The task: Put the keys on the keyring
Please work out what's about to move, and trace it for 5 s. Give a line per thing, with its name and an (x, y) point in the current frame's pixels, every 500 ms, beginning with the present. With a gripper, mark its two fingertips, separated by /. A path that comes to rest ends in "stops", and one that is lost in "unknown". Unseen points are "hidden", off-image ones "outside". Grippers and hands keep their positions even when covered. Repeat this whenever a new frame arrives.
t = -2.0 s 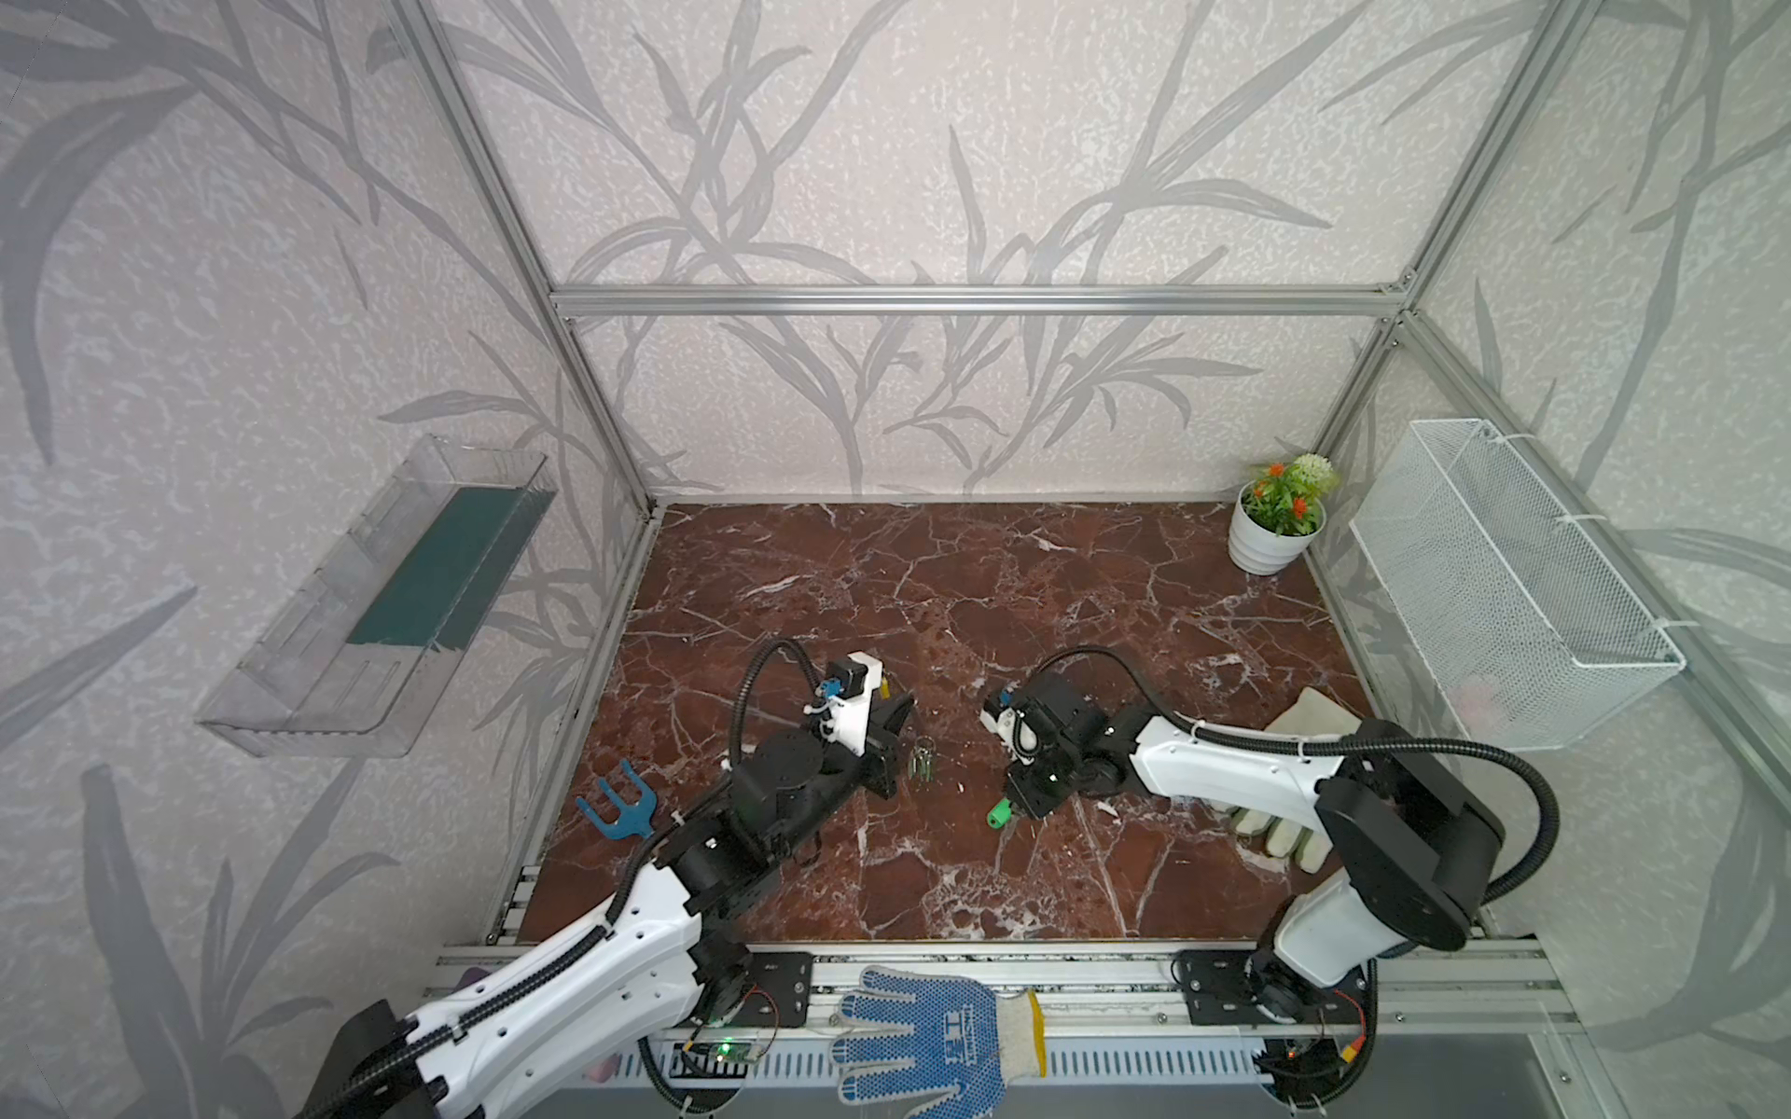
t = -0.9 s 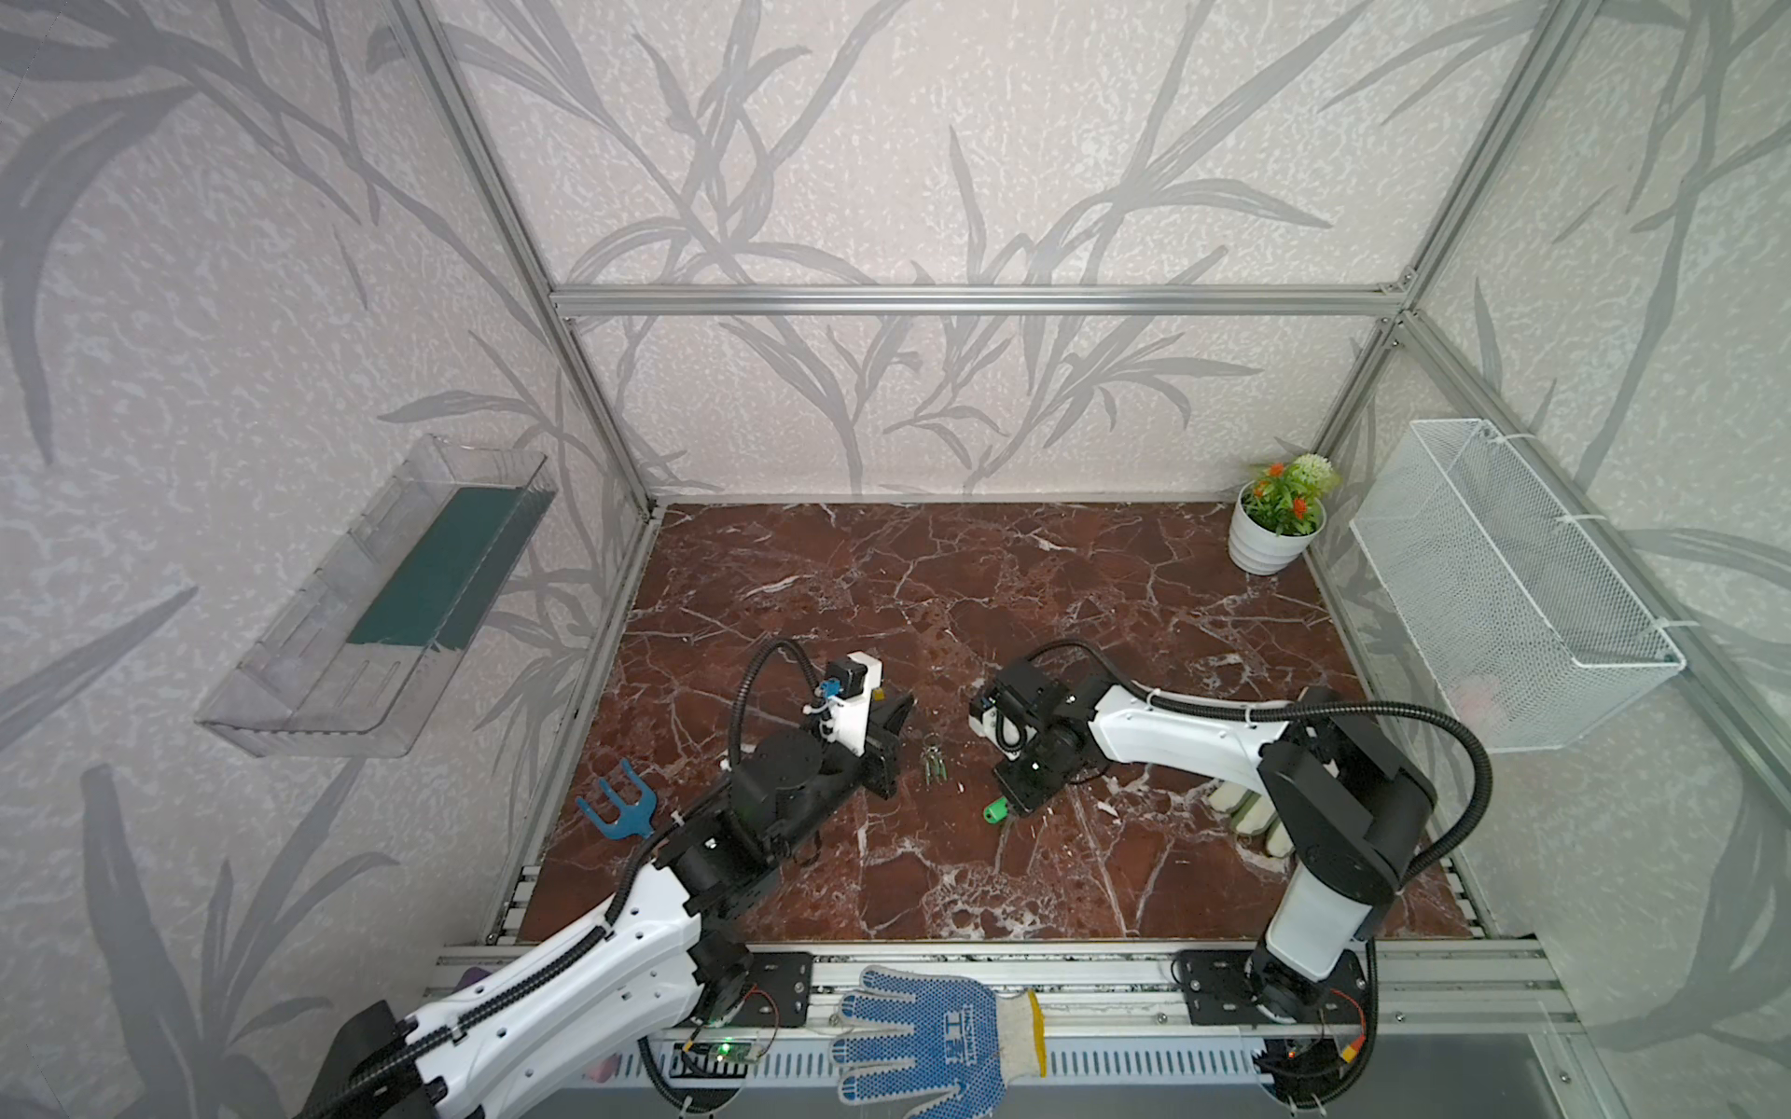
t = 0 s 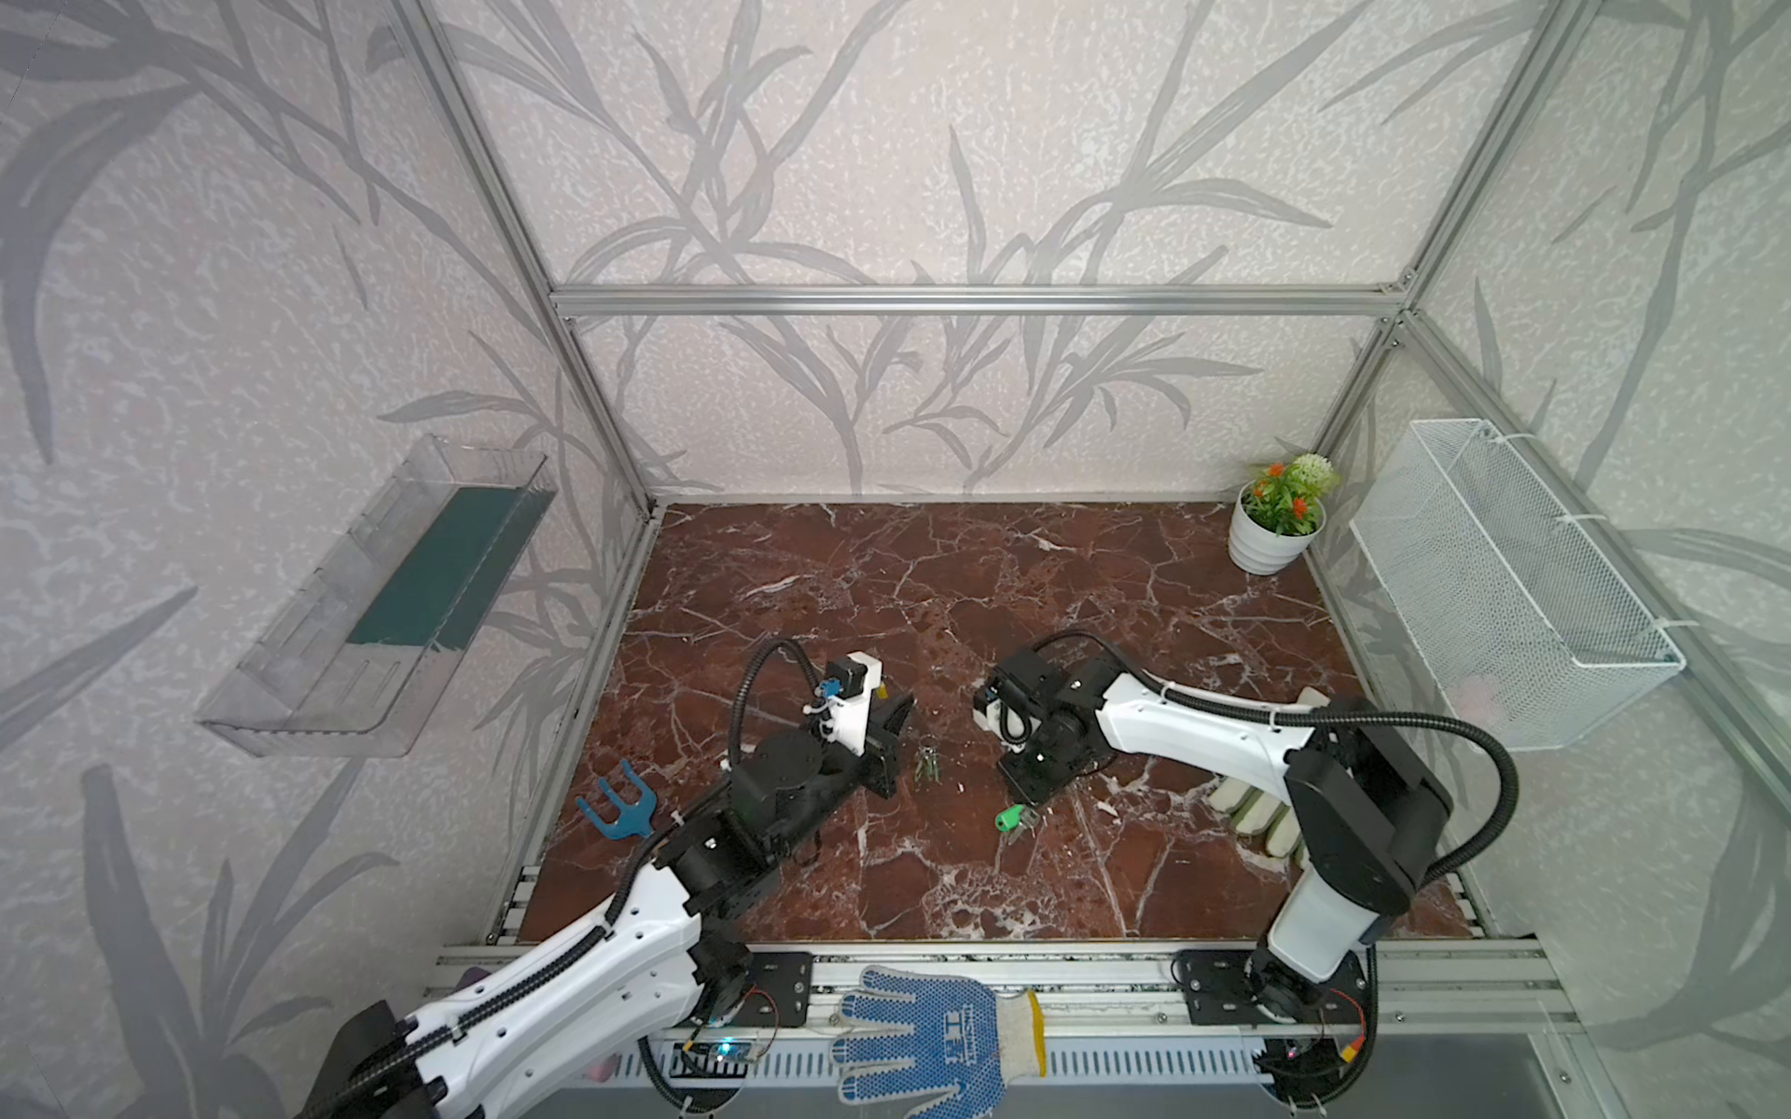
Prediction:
key with green tag: (1013, 814) (1013, 814) (1016, 814) (1018, 810) (1016, 792) (1016, 780) stops
robot's right gripper: (1013, 800)/(1025, 791) (1019, 803)/(1028, 797) (1022, 805)/(1022, 805) (1030, 794)/(1030, 794) (1028, 774)/(1028, 774) (1025, 761)/(1025, 761) (1018, 751)/(1018, 751) (1014, 750)/(1040, 736) (1018, 733)/(1044, 719) (1008, 749)/(1027, 734) (1006, 752)/(1022, 740)

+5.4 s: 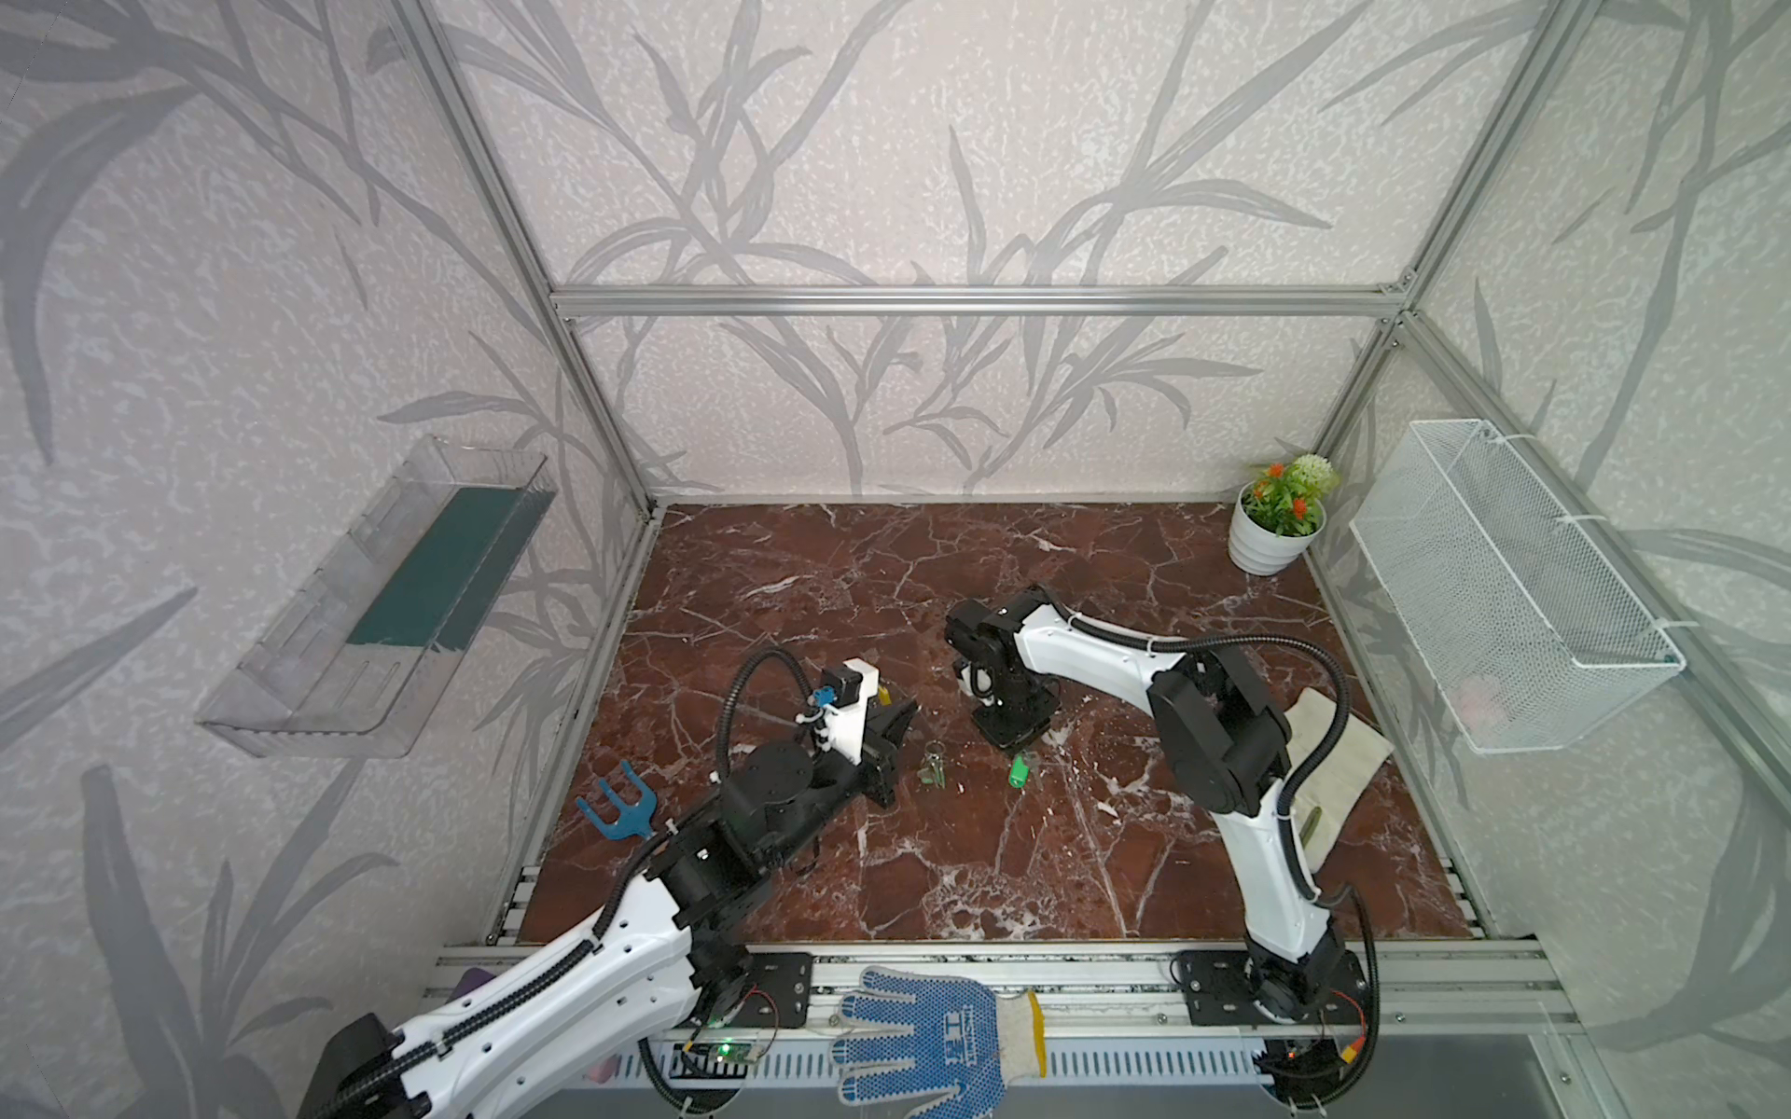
robot's right gripper: (1010, 756)/(1019, 749) (1011, 756)/(1020, 750) (1014, 756)/(1026, 748) (1019, 755)/(1024, 752) (1025, 755)/(1025, 755) (1036, 760)/(1036, 760) (1035, 752)/(1035, 752) (1025, 755)/(1040, 748) (1016, 718)/(1040, 708) (1014, 734)/(1029, 726) (1026, 761)/(1038, 753)

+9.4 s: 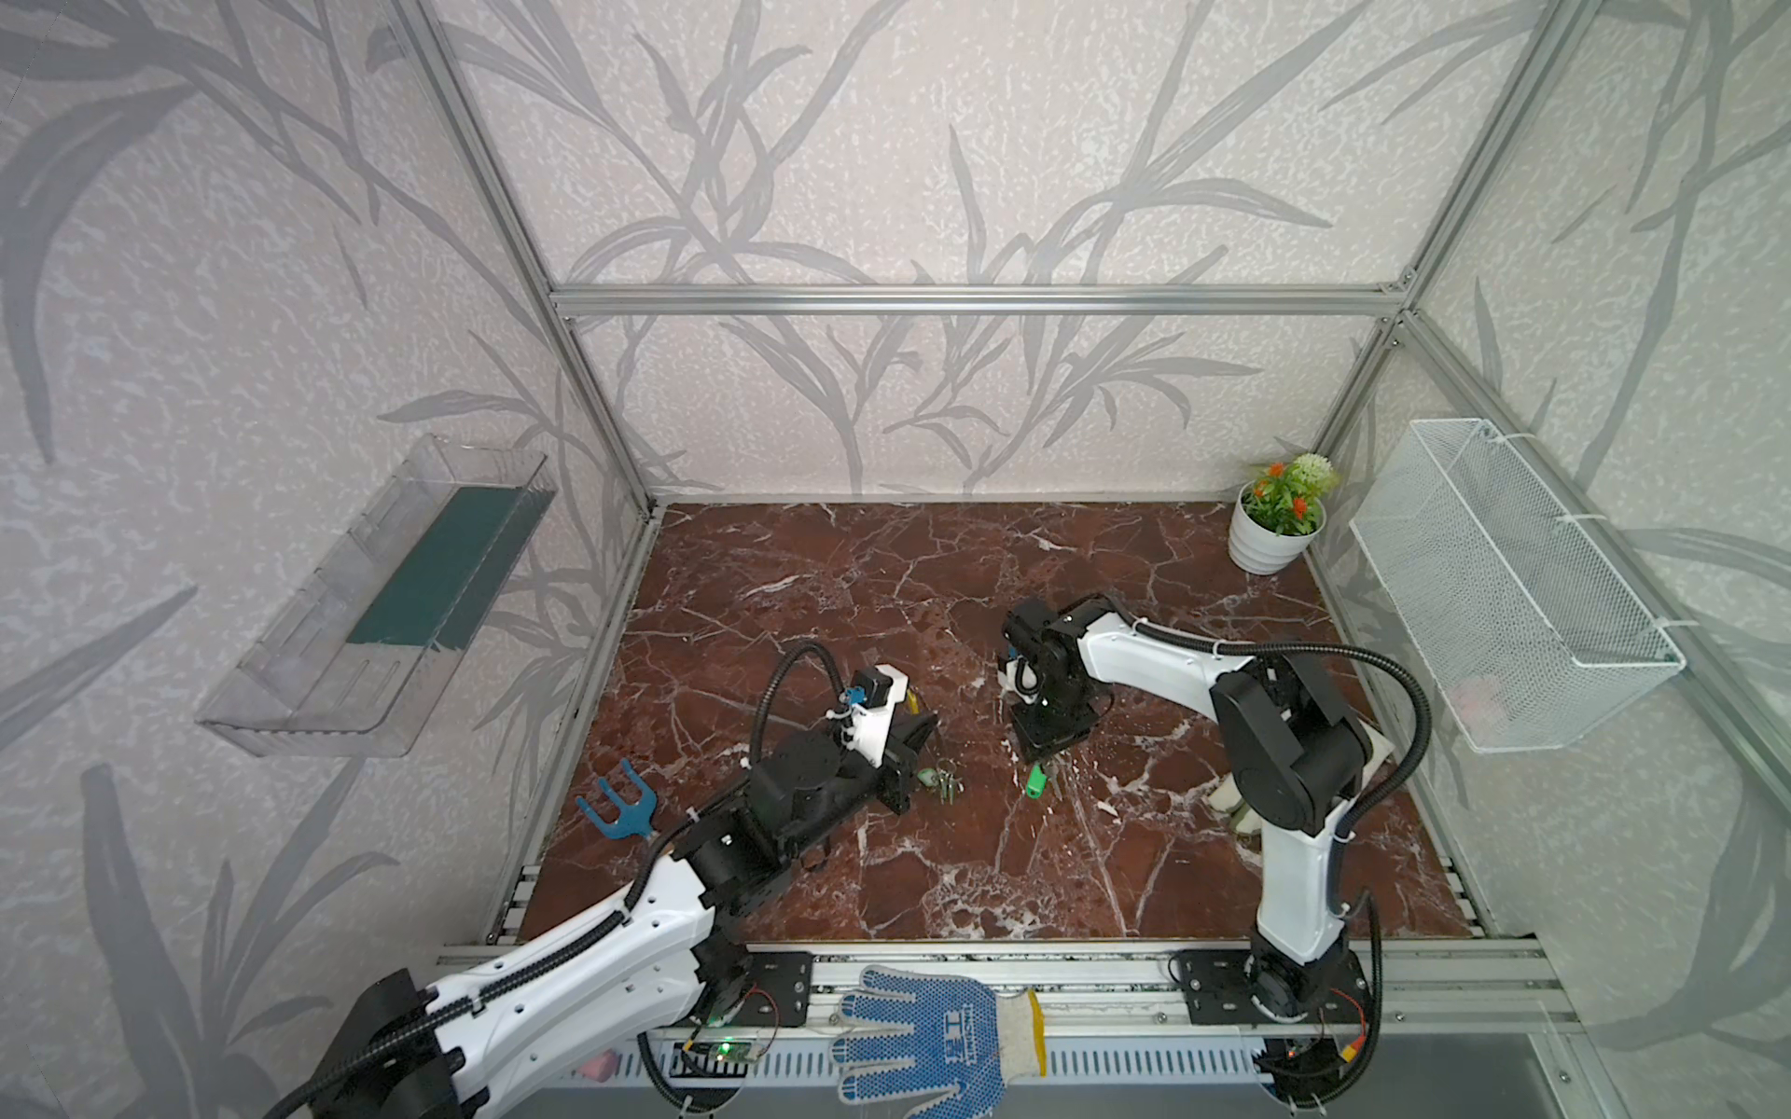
key with green tag: (1035, 778) (1035, 778) (1035, 778) (1036, 772) (1038, 735) (1016, 705) (1002, 710) (999, 720) (1003, 715) (999, 727) (1000, 731)
keyring with keys and yellow tag: (937, 761) (937, 761) (935, 761) (937, 761) (937, 761) (937, 759) (952, 751) (968, 747) (973, 756) (983, 761) (987, 756)
robot's left gripper: (936, 718)/(936, 718) (936, 718)/(936, 718) (936, 718)/(936, 718) (936, 718)/(936, 718) (936, 719)/(936, 719) (934, 715)/(934, 715) (948, 698)/(948, 698) (962, 712)/(962, 712) (967, 713)/(967, 713) (980, 713)/(980, 713) (988, 719)/(988, 719)
robot's right gripper: (1024, 761)/(1045, 753) (1027, 764)/(1040, 759) (1032, 762)/(1038, 759) (1037, 761)/(1037, 761) (1038, 730)/(1038, 730) (1030, 694)/(1030, 694) (1008, 688)/(1008, 688) (1006, 705)/(1006, 705) (1010, 704)/(1010, 704) (1006, 715)/(1006, 715) (1006, 720)/(1006, 720)

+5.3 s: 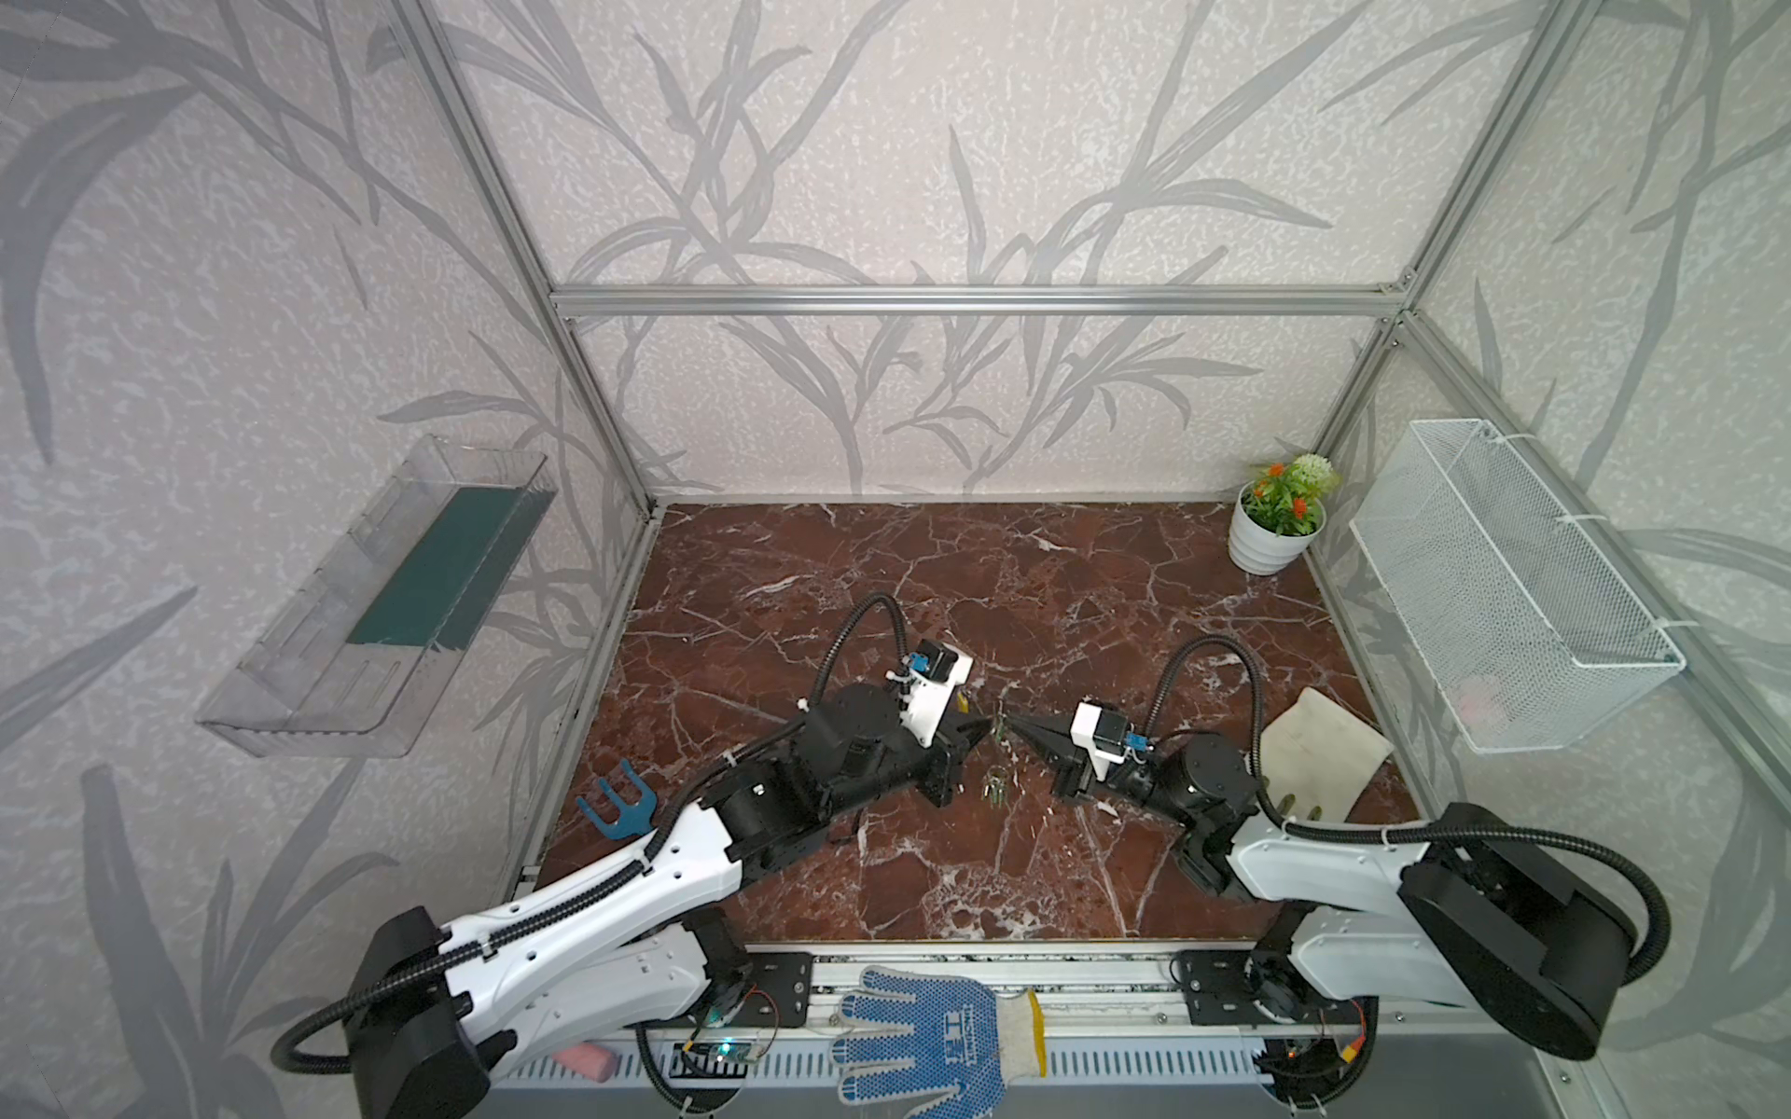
key with green tag: (1002, 733) (1002, 733) (1002, 733) (1002, 735) (1000, 736) (999, 736) (999, 734) (999, 728) (1001, 696) (991, 713) (985, 722)
robot's right gripper: (1005, 719)/(1005, 719) (1004, 723)/(1004, 723) (1004, 723)/(1004, 723) (1003, 725)/(1003, 725) (1004, 726)/(1004, 726) (1005, 724)/(1005, 724) (1005, 723)/(1005, 723) (1006, 719)/(1006, 719) (1016, 677)/(1016, 677) (995, 707)/(995, 707) (990, 713)/(990, 713)

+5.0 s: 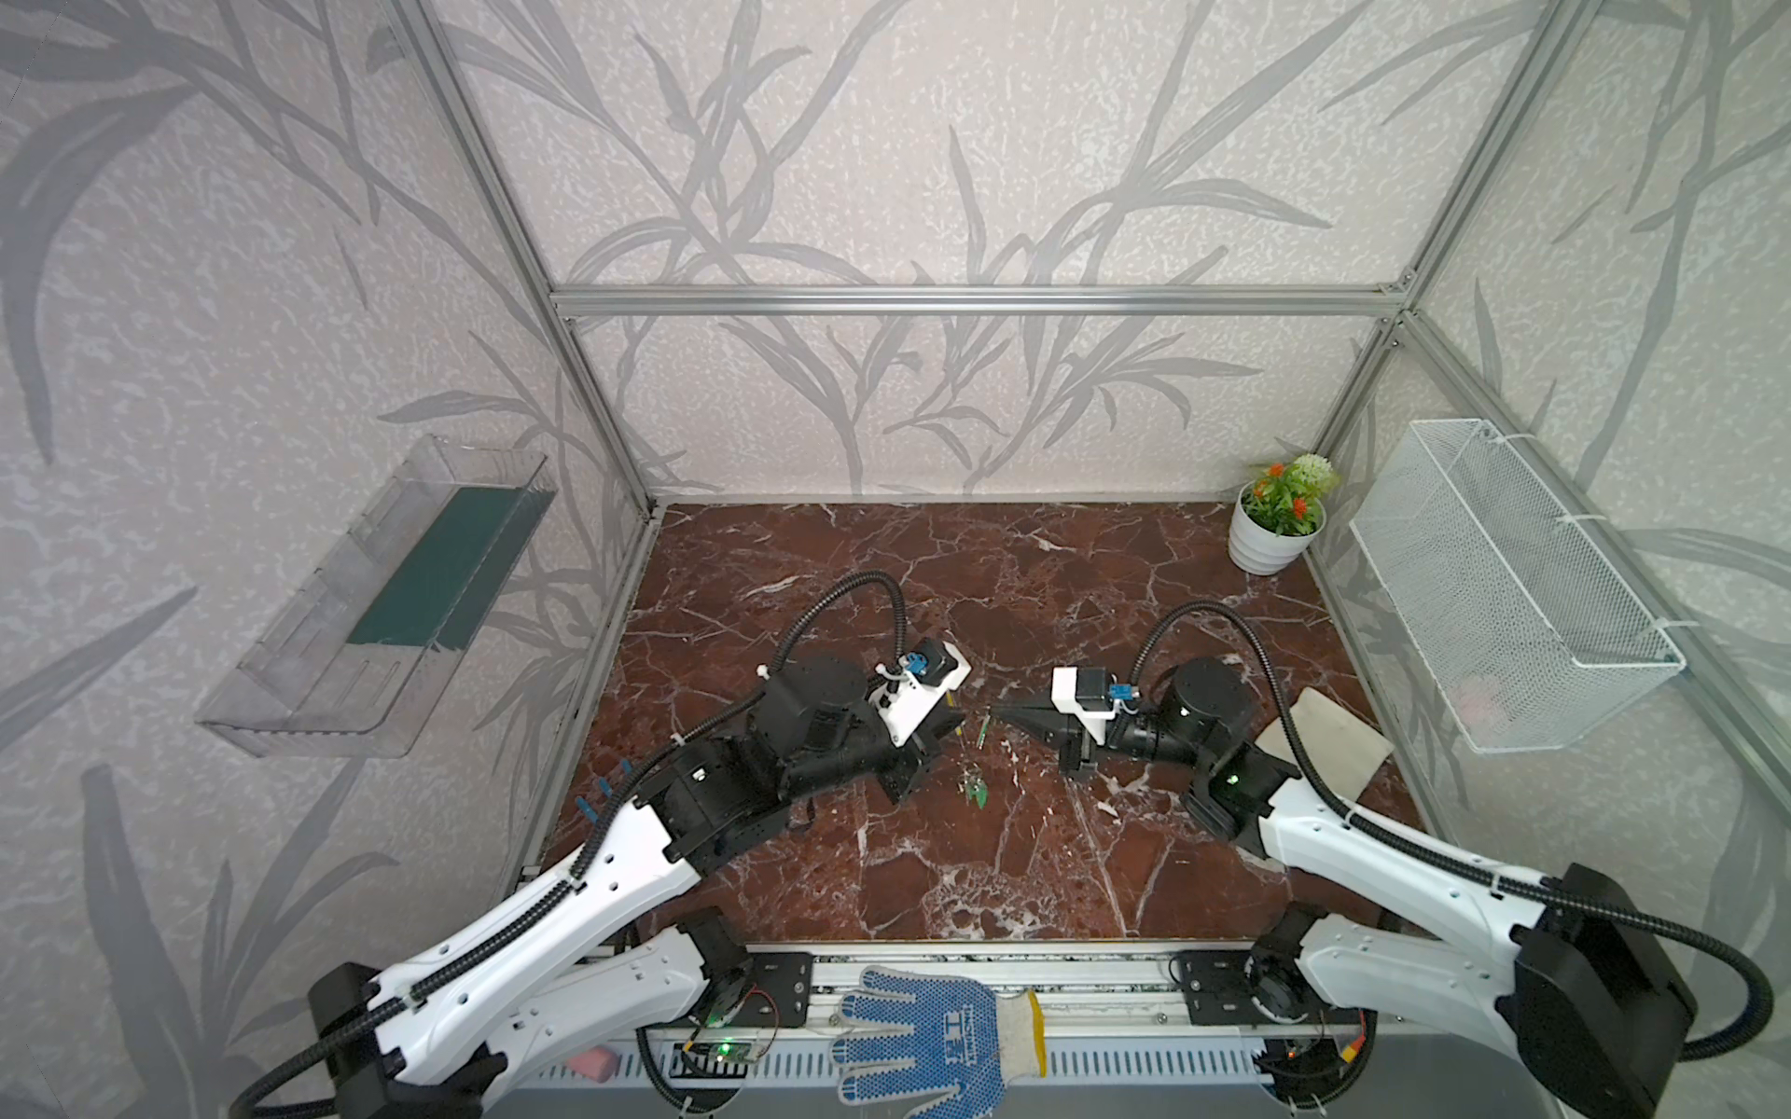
keyring with keys and yellow tag: (968, 758) (966, 758) (963, 761) (969, 759) (971, 764) (966, 758) (959, 753) (959, 746) (967, 728) (986, 720) (993, 717)
robot's left gripper: (963, 717)/(964, 717) (965, 719)/(965, 719) (965, 719)/(965, 719) (965, 719)/(965, 720) (965, 720)/(965, 720) (959, 711)/(959, 711) (958, 709)/(958, 709) (958, 698)/(958, 698) (960, 686)/(960, 686) (976, 680)/(977, 680) (985, 677)/(985, 677)
robot's right gripper: (990, 713)/(990, 713) (982, 720)/(982, 720) (981, 719)/(981, 719) (980, 720)/(980, 720) (976, 724)/(976, 724) (977, 724)/(977, 724) (973, 746)/(976, 715) (990, 716)/(1000, 685) (1020, 683)/(1030, 662) stops

